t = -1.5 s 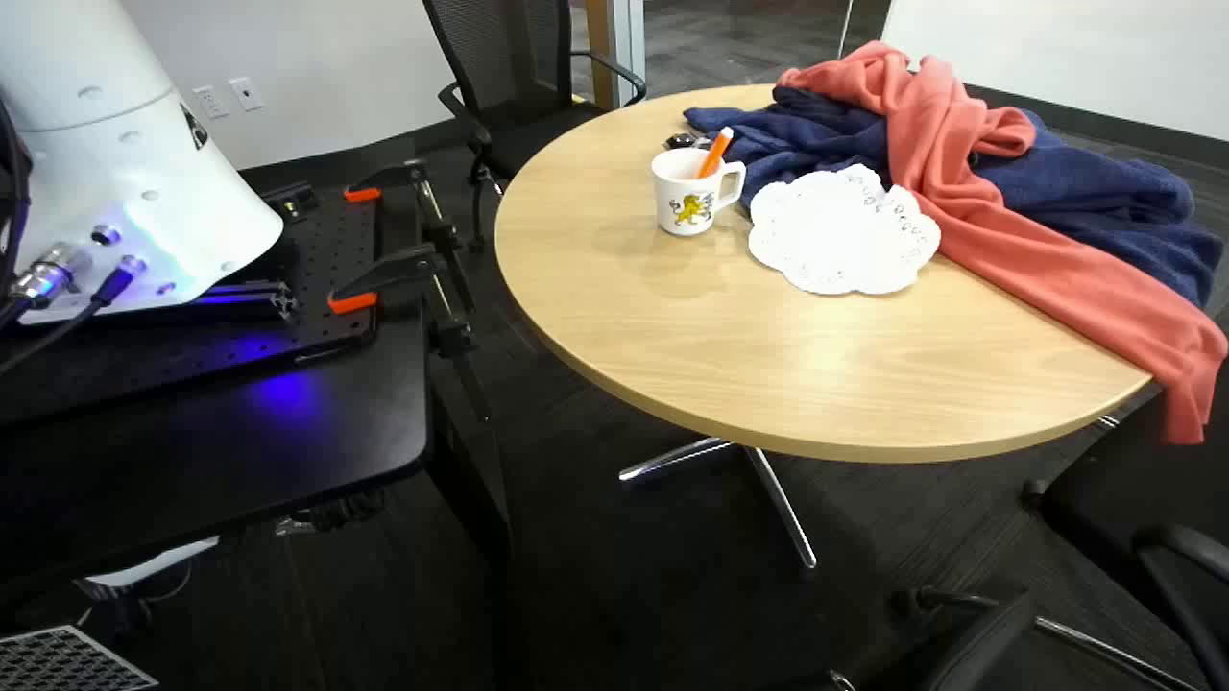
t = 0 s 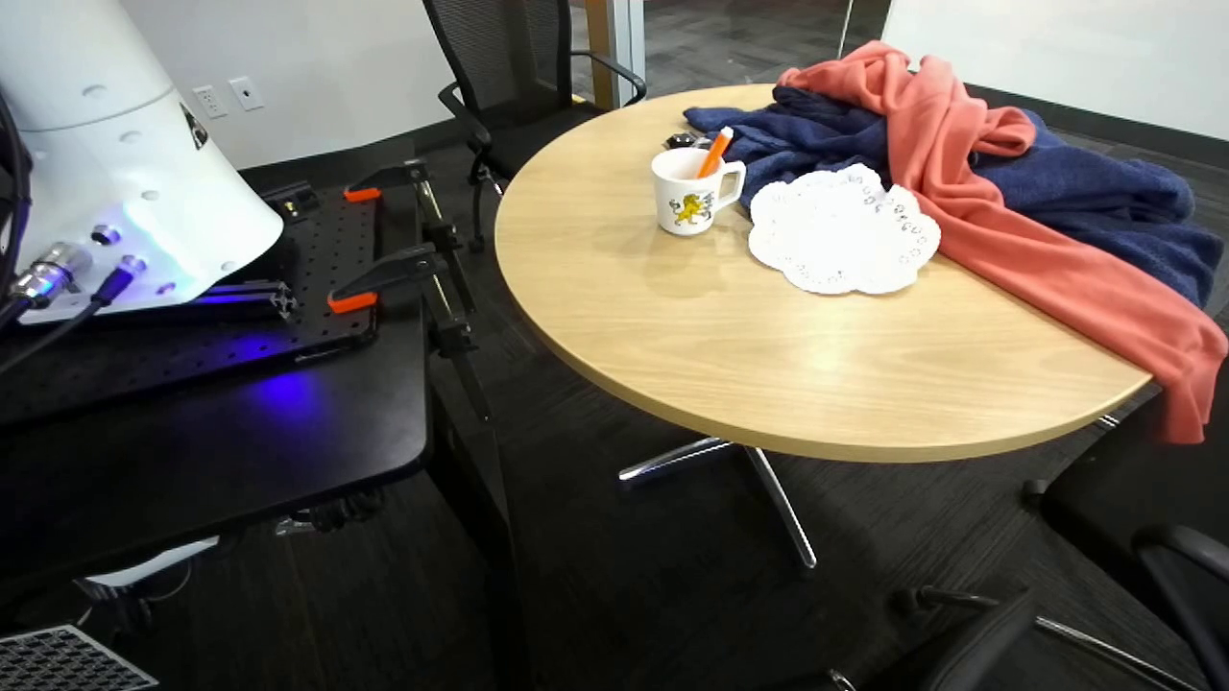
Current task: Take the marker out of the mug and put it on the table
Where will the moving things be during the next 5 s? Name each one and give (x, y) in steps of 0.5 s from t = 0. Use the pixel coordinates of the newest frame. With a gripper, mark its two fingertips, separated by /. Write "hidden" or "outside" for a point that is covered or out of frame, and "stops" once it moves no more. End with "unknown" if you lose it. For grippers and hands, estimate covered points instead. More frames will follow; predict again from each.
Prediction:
gripper: outside outside outside outside (647, 13)/outside (679, 76)/(658, 49) (700, 117)/(684, 87) (715, 135)/(699, 106) (729, 149)/(714, 122) (729, 159)/(720, 144) (729, 158)/(725, 153)

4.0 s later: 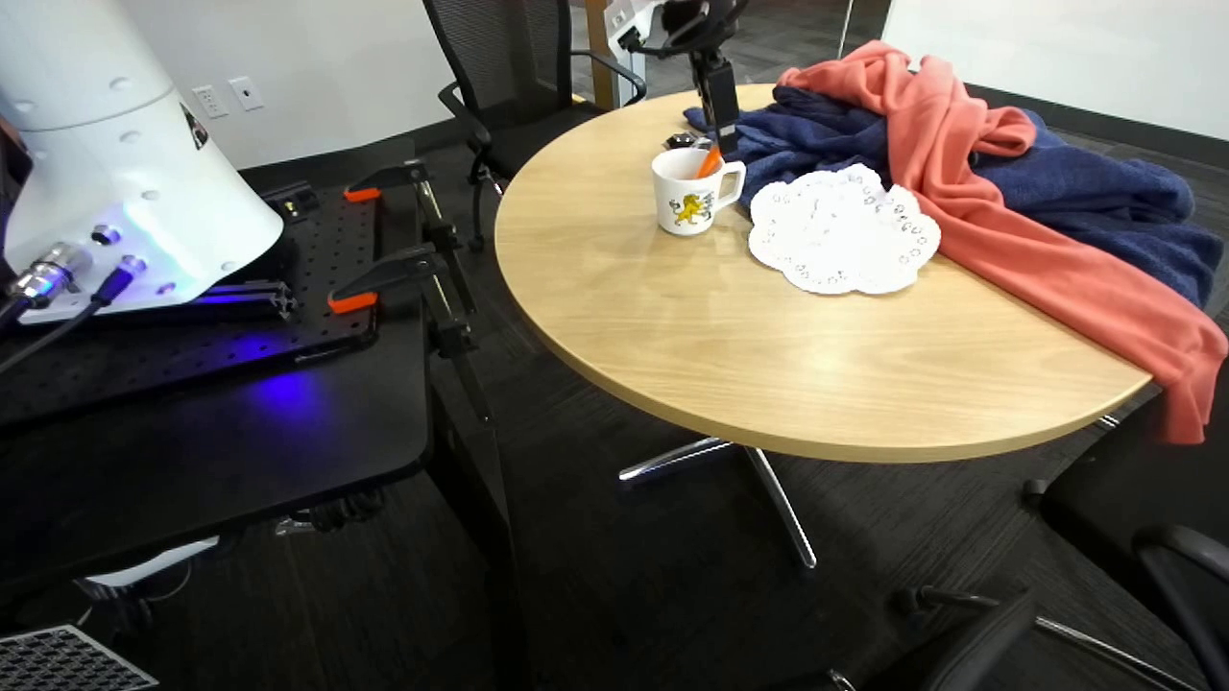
orange marker: (705, 175) (706, 175) (708, 176) (711, 141) (716, 83) (711, 88) (674, 121) (643, 173) (649, 229) (659, 267) (668, 292)
gripper: (729, 149)/(714, 122) (729, 159)/(720, 144) (729, 158)/(725, 153) (733, 116)/(730, 111) (742, 40)/(740, 37) (740, 47)/(741, 44) (699, 97)/(703, 93) (666, 160)/(671, 154) (671, 225)/(676, 219) (688, 257)/(695, 248) (708, 240)/(726, 210)

